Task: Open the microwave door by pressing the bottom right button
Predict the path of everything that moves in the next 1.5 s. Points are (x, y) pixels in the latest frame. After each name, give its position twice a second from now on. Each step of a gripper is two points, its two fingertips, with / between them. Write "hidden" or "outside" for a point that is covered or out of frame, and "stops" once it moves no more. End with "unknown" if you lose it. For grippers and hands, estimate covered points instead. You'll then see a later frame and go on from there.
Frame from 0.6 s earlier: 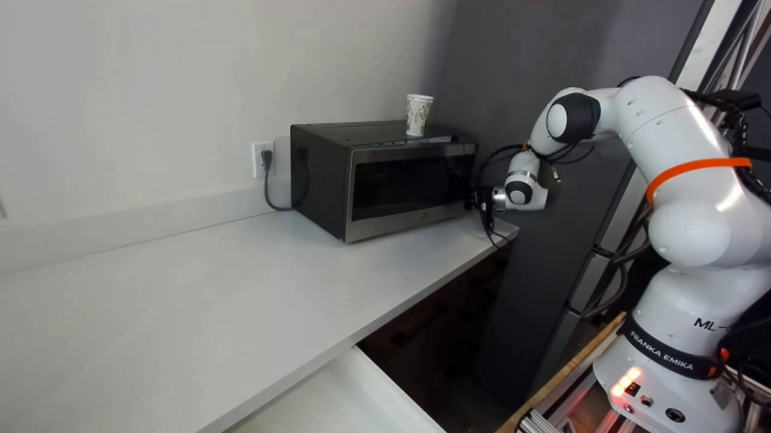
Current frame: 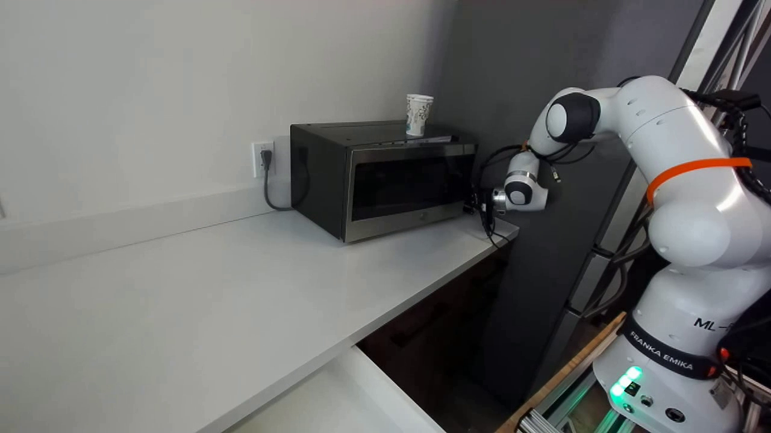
gripper: (450, 201)/(449, 195) (454, 208)/(452, 197) (481, 224)/(475, 202) (514, 243)/(501, 222)

